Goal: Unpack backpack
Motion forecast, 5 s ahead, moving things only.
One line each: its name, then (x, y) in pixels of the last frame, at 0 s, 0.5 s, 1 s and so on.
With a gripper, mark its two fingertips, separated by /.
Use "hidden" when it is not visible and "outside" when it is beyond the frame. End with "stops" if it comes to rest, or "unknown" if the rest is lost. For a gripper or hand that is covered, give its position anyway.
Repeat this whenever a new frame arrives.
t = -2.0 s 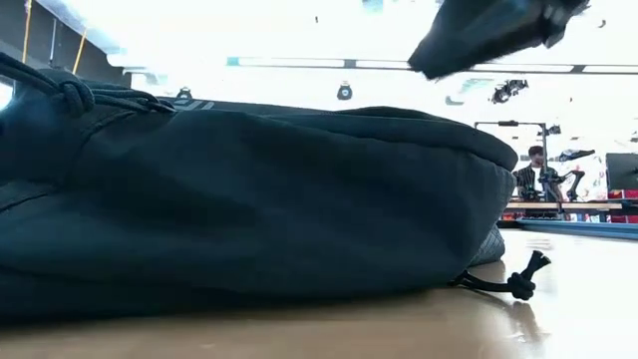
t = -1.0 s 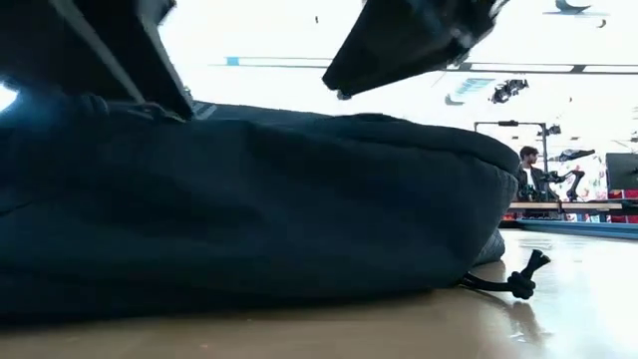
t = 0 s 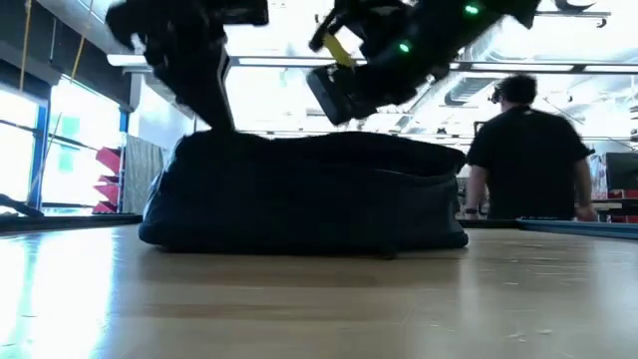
dark backpack: (305, 193) (304, 198) (304, 197) (305, 192) (305, 186) (308, 183) (306, 182) (282, 182) (263, 184) (268, 193) (271, 190)
robot's left gripper: (232, 126)/(231, 126) (91, 62)/(86, 60) (182, 66)/(139, 70) (207, 153)/(186, 172) (200, 110)/(200, 111) (228, 101)/(228, 101) (232, 88)/(232, 88) (190, 80)/(190, 80) (187, 68)/(187, 68) (152, 90)/(152, 90) (157, 94)/(156, 95)
robot's right gripper: (338, 117)/(353, 110) (300, 89)/(318, 92) (300, 64)/(320, 74) (294, 103)/(313, 109) (239, 118)/(255, 129) (264, 83)/(294, 104) (286, 158)/(314, 168) (270, 134)/(290, 144) (246, 153)/(274, 168) (311, 182)/(312, 182) (310, 162)/(310, 162)

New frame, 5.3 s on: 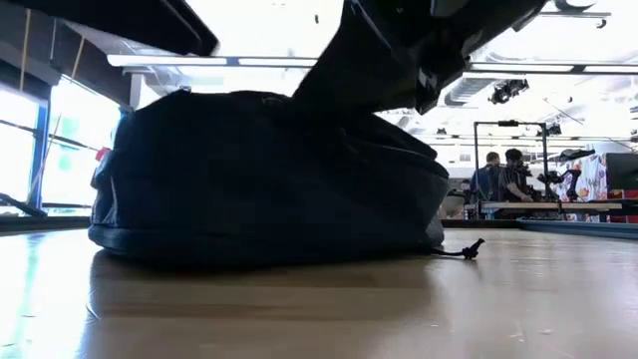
dark backpack: (266, 182) (266, 182) (265, 188) (262, 194) (293, 194) (365, 174) (353, 170) (319, 177) (262, 180) (238, 177) (214, 175)
robot's left gripper: (213, 22)/(198, 16) (244, 52)/(227, 50) (235, 115)/(229, 119) (149, 127)/(149, 127) (146, 114)/(144, 117) outside (261, 63)/(246, 60) (199, 138)/(198, 138) (184, 123)/(184, 123) (218, 99)/(218, 99) (213, 111)/(213, 111)
robot's right gripper: (286, 120)/(286, 120) (286, 112)/(286, 112) (296, 121)/(296, 121) (378, 159)/(378, 159) (304, 90)/(304, 90) (292, 71)/(292, 71) (278, 49)/(278, 49) (323, 72)/(323, 72) (296, 62)/(296, 62) (288, 120)/(312, 147) (304, 159)/(306, 161)

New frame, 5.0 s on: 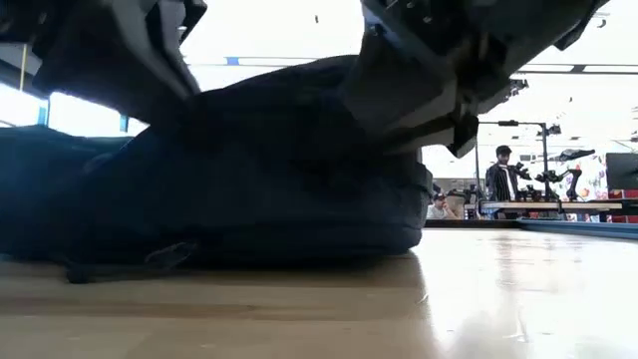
dark backpack: (214, 175) (207, 199) (277, 181) (291, 179) (280, 188) (252, 190) (263, 164) (276, 170) (281, 182) (244, 193) (255, 197)
robot's left gripper: (213, 111)/(213, 111) (160, 166)/(157, 168) (174, 50)/(151, 63) (240, 74)/(198, 85) (186, 87)/(183, 89) (141, 115)/(140, 116) (139, 25)/(127, 30) (238, 8)/outside (261, 113)/(260, 114) (142, 106)/(142, 106) (106, 144)/(106, 144)
robot's right gripper: (304, 159)/(306, 161) (375, 191)/(375, 191) (279, 50)/(279, 50) (279, 50)/(279, 50) (332, 117)/(332, 117) (434, 179)/(434, 179) (294, 9)/(294, 9) (285, 5)/(285, 5) (292, 16)/(292, 16) (433, 198)/(433, 198) (577, 229)/(577, 229)

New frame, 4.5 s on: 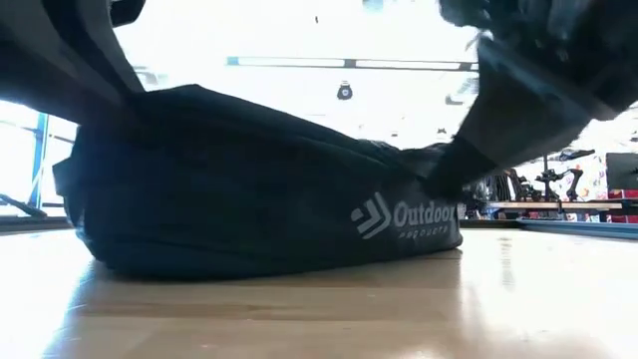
dark backpack: (244, 193) (255, 197) (275, 200) (307, 203) (339, 205) (371, 205) (367, 203) (360, 201) (351, 201) stops
robot's left gripper: (142, 106)/(142, 106) (106, 144)/(106, 144) (113, 143)/(113, 143) (161, 126)/(161, 127) (273, 170)/(273, 170) (334, 178)/(335, 180) (335, 140)/(334, 151) (288, 135)/(287, 140) (284, 194)/(286, 202) (306, 144)/(308, 146) outside
robot's right gripper: (433, 198)/(433, 198) (577, 229)/(577, 229) (579, 225)/(579, 224) (524, 113)/(521, 115) (437, 202)/(445, 186) (441, 179)/(452, 166) (472, 146)/(483, 133) (496, 182)/(502, 172) (431, 217)/(443, 213) (443, 182)/(454, 179) (480, 49)/(484, 62)

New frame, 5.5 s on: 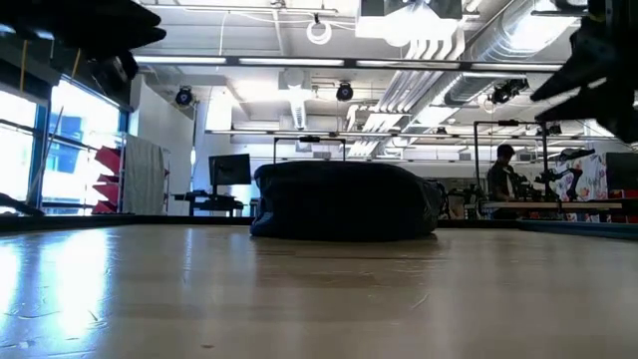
robot's left gripper: (161, 15)/(157, 6) (191, 48)/(190, 46) (210, 91)/(209, 89) (200, 115)/(199, 114) (164, 100)/(163, 99) (157, 51)/(156, 49) (164, 63)/(163, 63) (168, 72)/(168, 72) (161, 62)/(160, 62) (157, 58)/(156, 57) (157, 58)/(156, 58)
robot's right gripper: (532, 98)/(536, 115) (501, 68)/(491, 88) (468, 87)/(466, 99) (470, 105)/(468, 116) (484, 121)/(481, 131) (489, 84)/(486, 96) (488, 93)/(486, 104) (488, 94)/(485, 104) (499, 80)/(493, 92) stops

